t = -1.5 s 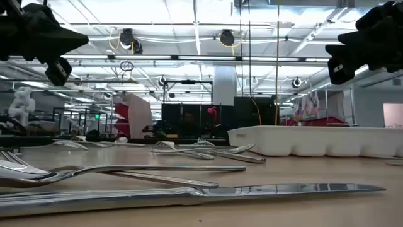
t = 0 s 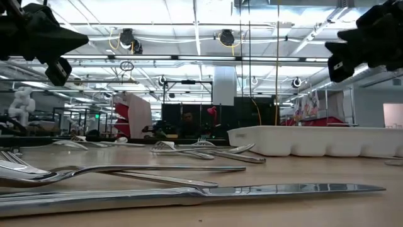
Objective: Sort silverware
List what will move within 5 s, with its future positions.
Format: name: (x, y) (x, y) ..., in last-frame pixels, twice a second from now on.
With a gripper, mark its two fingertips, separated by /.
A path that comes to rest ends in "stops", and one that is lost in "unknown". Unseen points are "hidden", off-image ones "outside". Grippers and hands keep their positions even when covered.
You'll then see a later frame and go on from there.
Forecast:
robot's left gripper: (86, 41)/(86, 39) (86, 41)/(86, 39) (86, 41)/(86, 39) (94, 44)/(94, 42) (96, 24)/(95, 23) outside outside outside outside outside outside
robot's right gripper: (337, 33)/(326, 42) (313, 40)/(309, 48) (312, 42)/(309, 51) (313, 32)/(310, 44) outside/(318, 9) outside outside outside outside outside outside

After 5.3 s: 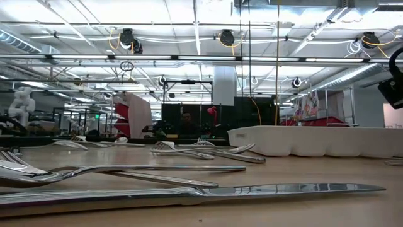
silver table knife: hidden hidden (360, 117) (353, 106) (341, 100) (339, 126) hidden hidden hidden hidden hidden
robot's right gripper: outside outside (352, 118)/(352, 118) (343, 94)/(343, 94) (333, 100)/(333, 100) (337, 130)/(337, 130) (338, 145)/(339, 145) (329, 139)/(338, 140) (273, 59)/(275, 68) (304, 61)/(300, 74) (205, 89)/(208, 94)

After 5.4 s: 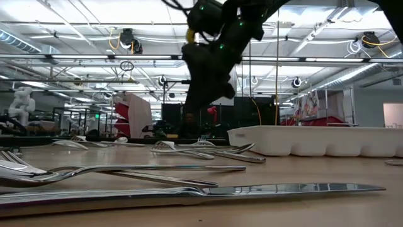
silver spoon: (205, 149) (205, 149) (205, 149) (205, 149) (206, 149) (207, 149) (208, 149) (199, 109) (241, 91) (259, 99) (262, 111)
robot's right gripper: (186, 110)/(192, 114) (174, 115)/(186, 121) (209, 138)/(217, 140) (204, 136)/(204, 137) (197, 144)/(196, 143) (209, 162)/(206, 160) (209, 160)/(209, 160) (190, 114)/(190, 114) (257, 89)/(257, 89) (263, 96)/(263, 96) (267, 118)/(267, 118)

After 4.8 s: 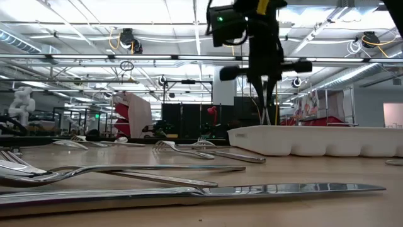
silver spoon: (264, 106) (258, 119) (259, 124) (260, 134) hidden hidden hidden hidden hidden hidden hidden
robot's right gripper: (267, 109)/(267, 109) (260, 121)/(260, 121) (265, 129)/(265, 129) (262, 142)/(262, 142) (262, 142)/(257, 142) (254, 125)/(245, 123) (197, 73)/(200, 73) (196, 106)/(202, 107) (207, 118)/(209, 119) (202, 122)/(203, 122) (205, 134)/(205, 133)

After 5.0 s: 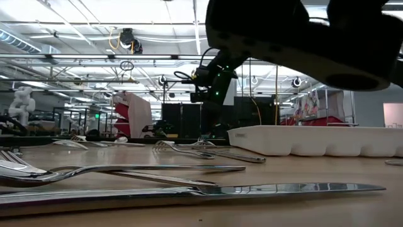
silver fork: (194, 144) (194, 144) (194, 144) (190, 140) (191, 128) (214, 117) (253, 86) (241, 65) (270, 71) (292, 92) (295, 99)
robot's right gripper: (205, 134)/(205, 133) (203, 138)/(203, 137) (204, 141)/(204, 141) (211, 133)/(211, 133) (213, 113)/(213, 113) (223, 90)/(223, 90) (245, 54)/(245, 54) (245, 35)/(245, 35) (277, 39)/(277, 39) (294, 58)/(294, 58) (288, 58)/(288, 58)

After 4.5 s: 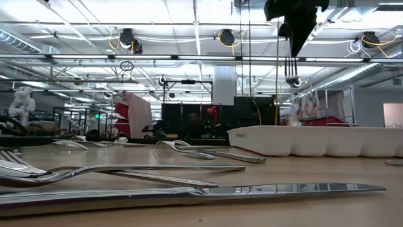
silver fork: (292, 92) (295, 99) (298, 106) (309, 129) hidden hidden hidden hidden (308, 103) (302, 116) (296, 126)
robot's right gripper: (294, 58)/(294, 58) (288, 58)/(288, 58) (308, 86)/(311, 86) (321, 129)/(327, 129) (328, 139)/(335, 138) (327, 145)/(334, 144) (331, 147)/(331, 147) (326, 134)/(326, 134) (304, 87)/(304, 87) (303, 114)/(303, 114) (303, 125)/(303, 125)

